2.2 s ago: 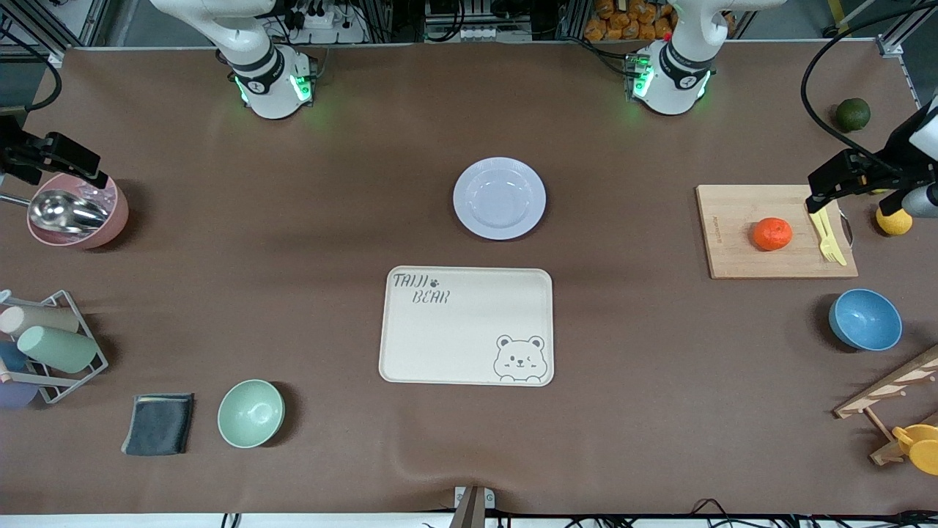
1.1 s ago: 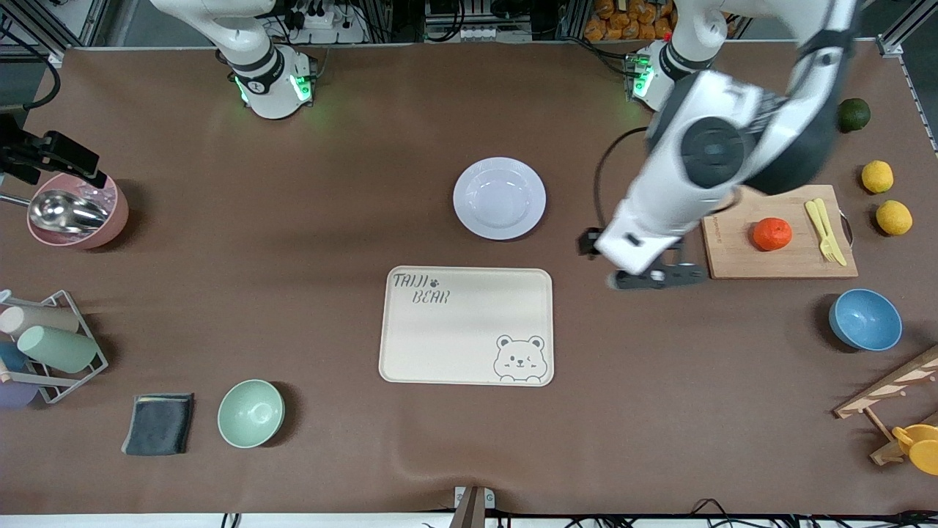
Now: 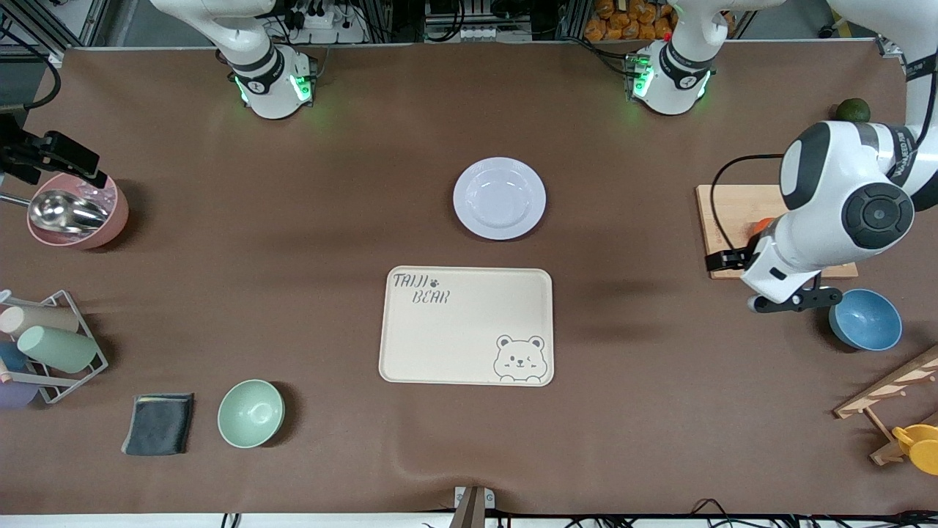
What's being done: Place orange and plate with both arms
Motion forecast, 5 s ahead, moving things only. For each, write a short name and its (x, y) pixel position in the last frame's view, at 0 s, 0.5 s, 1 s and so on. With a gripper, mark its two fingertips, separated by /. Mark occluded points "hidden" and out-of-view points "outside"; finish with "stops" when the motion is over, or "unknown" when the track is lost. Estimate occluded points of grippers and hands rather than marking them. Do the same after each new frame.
orange: (772, 233) (772, 233) (772, 233) (772, 233) (770, 243) (767, 254) (678, 240) (574, 223) (520, 214) hidden hidden
robot's left gripper: (715, 267)/(764, 260) (750, 242)/(792, 239) (747, 231)/(786, 228) (759, 230)/(799, 226) (757, 231)/(794, 227) (755, 248)/(785, 246) (664, 263)/(693, 259) (535, 226)/(565, 220) (503, 206)/(530, 199) (493, 192)/(520, 184) (494, 192)/(521, 184)
robot's right gripper: (41, 179)/(103, 183) (41, 179)/(103, 183) (42, 179)/(103, 183) (43, 179)/(105, 183) (44, 179)/(105, 183) (52, 181)/(113, 184) (119, 202)/(175, 199) (280, 245)/(321, 236) (367, 244)/(402, 238) (429, 219)/(460, 214) (411, 226)/(437, 218)

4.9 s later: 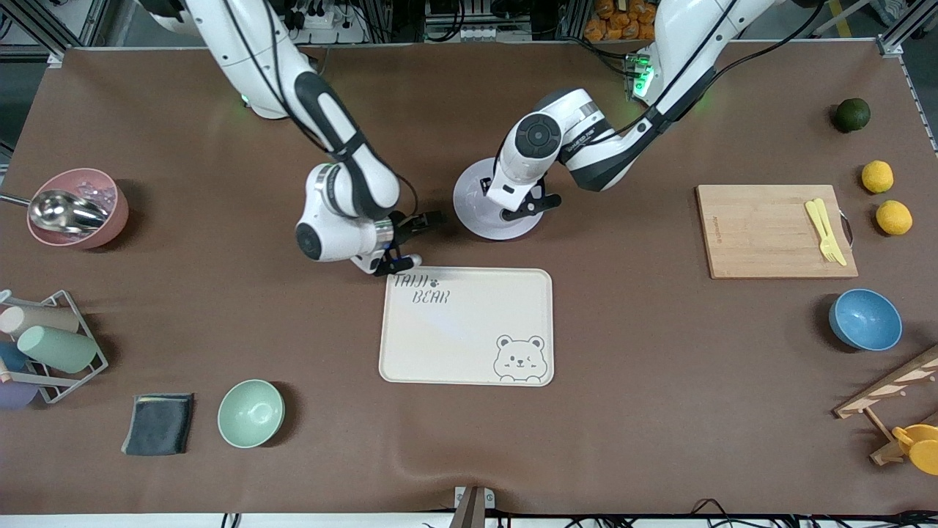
orange: hidden hidden hidden (501, 198) (504, 205) (507, 212) (503, 231) (489, 270) (476, 309) (478, 329) (480, 334)
white plate: (500, 198) (500, 198) (500, 198) (500, 198) (502, 204) (503, 209) (498, 227) (482, 261) (468, 296) (471, 318) (472, 324)
robot's left gripper: (493, 192)/(520, 184) (494, 197)/(520, 188) (483, 208)/(516, 194) (506, 234)/(545, 208) (579, 257)/(622, 229) (673, 255)/(725, 232) (755, 240)/(814, 223) (776, 227)/(837, 218) (811, 196)/(875, 190) (817, 178)/(878, 172) (797, 165)/(858, 161)
robot's right gripper: (417, 226)/(444, 217) (420, 216)/(445, 209) (437, 199)/(460, 192) (450, 190)/(472, 183) (466, 185)/(479, 181) (476, 185)/(478, 184) (471, 205)/(473, 205) (463, 222)/(465, 222) (440, 271)/(441, 271) (443, 292)/(444, 292) (440, 296)/(447, 295)

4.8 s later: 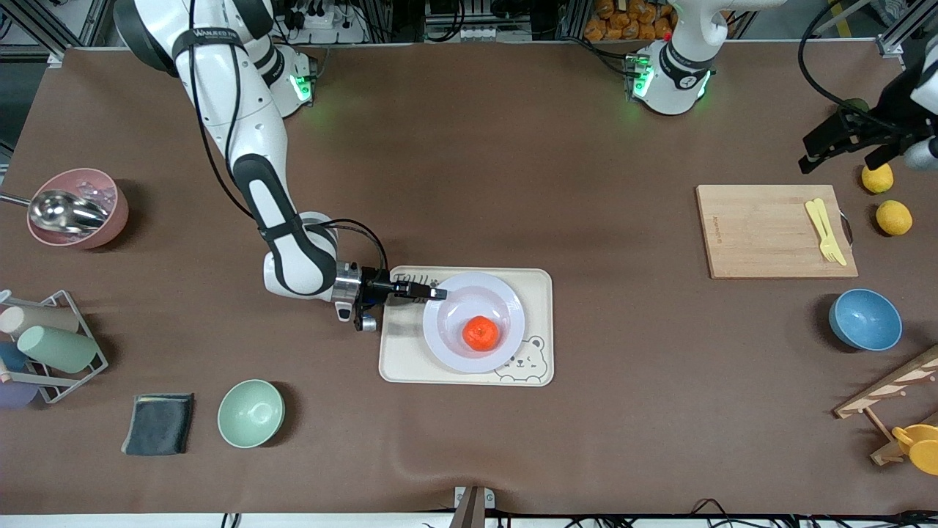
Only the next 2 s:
robot's right gripper: (444, 295)/(446, 295) (409, 297)/(425, 294) (312, 289)/(337, 276) (173, 254)/(217, 243) (100, 192)/(151, 200)

